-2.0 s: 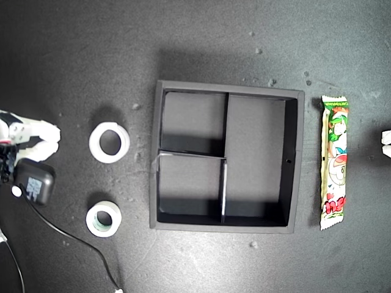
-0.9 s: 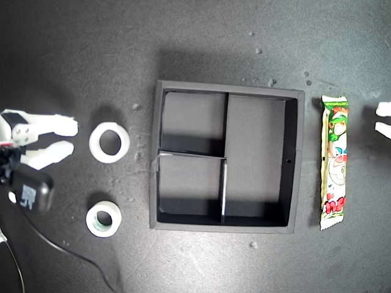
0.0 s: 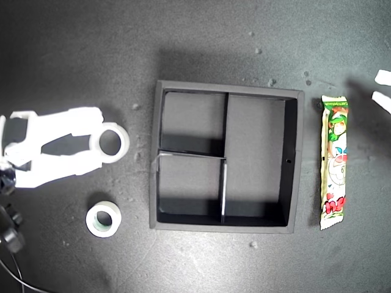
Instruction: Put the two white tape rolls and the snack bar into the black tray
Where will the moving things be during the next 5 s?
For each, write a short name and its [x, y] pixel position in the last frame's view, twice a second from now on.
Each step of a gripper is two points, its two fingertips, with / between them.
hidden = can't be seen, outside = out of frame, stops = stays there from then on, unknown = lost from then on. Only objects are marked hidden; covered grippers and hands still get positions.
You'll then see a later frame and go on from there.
thin white tape roll: [109, 142] [109, 142] [109, 142] [109, 142] [109, 142] [133, 133] [157, 124] [180, 115] [180, 120] [186, 124] [189, 125]
colourful wrapped snack bar: [334, 162] [334, 162] [334, 162] [334, 162] [334, 162] [339, 165] [344, 168] [348, 172] [327, 184] [264, 193] [255, 190]
robot's left gripper: [110, 153]/[115, 129] [82, 157]/[93, 136] [80, 166]/[95, 147] [87, 170]/[102, 152] [92, 164]/[106, 148] [94, 147]/[95, 146] [110, 140]/[111, 138] [164, 135]/[166, 134] [165, 141]/[167, 140] [171, 144]/[172, 143] [171, 149]/[188, 134]
robot's right gripper: [375, 94]/[377, 88] [377, 87]/[383, 65] [362, 110]/[355, 81] [341, 139]/[327, 117] [343, 147]/[329, 126] [364, 168]/[343, 150] [347, 172]/[331, 161] [351, 185]/[344, 180] [336, 199]/[328, 197] [254, 203]/[246, 203] [269, 202]/[234, 198]

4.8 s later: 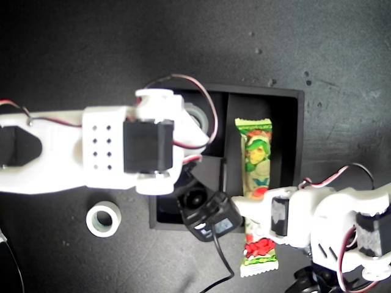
thick white tape roll: [104, 219] [104, 219] [104, 219] [104, 219] [104, 219] [104, 219] [116, 217] [136, 215] [163, 210] [188, 194] [183, 195]
colourful wrapped snack bar: [257, 196] [250, 181] [244, 167] stops
robot's left gripper: [171, 145]/[178, 138] [169, 144]/[187, 128] [74, 197]/[88, 179] [79, 252]/[93, 240] [84, 248]/[97, 235] [87, 245]/[99, 233] [92, 234]/[103, 222] [90, 221]/[91, 219] [157, 222]/[158, 220] [180, 203]/[182, 202] [181, 207]/[195, 192]
robot's right gripper: [261, 204]/[240, 203] [282, 195]/[252, 191] [363, 139]/[363, 138] [389, 153]/[389, 153] [375, 152]/[375, 151] [372, 154]/[372, 154] [371, 159]/[371, 158] [371, 163]/[371, 163] [371, 165]/[371, 165] [384, 157]/[384, 157] [385, 157]/[385, 157]

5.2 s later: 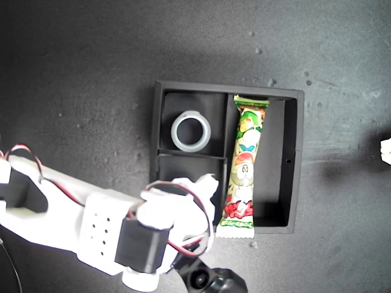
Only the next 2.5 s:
robot's left gripper: [183, 211]/[199, 195] [102, 157]/[104, 153] [48, 145]/[48, 144] [52, 143]/[52, 143] stops
robot's right gripper: [385, 157]/[385, 157] [387, 155]/[387, 154] [388, 140]/[388, 138] [389, 130]/[389, 129] [388, 134]/[388, 132] [388, 135]/[388, 134]

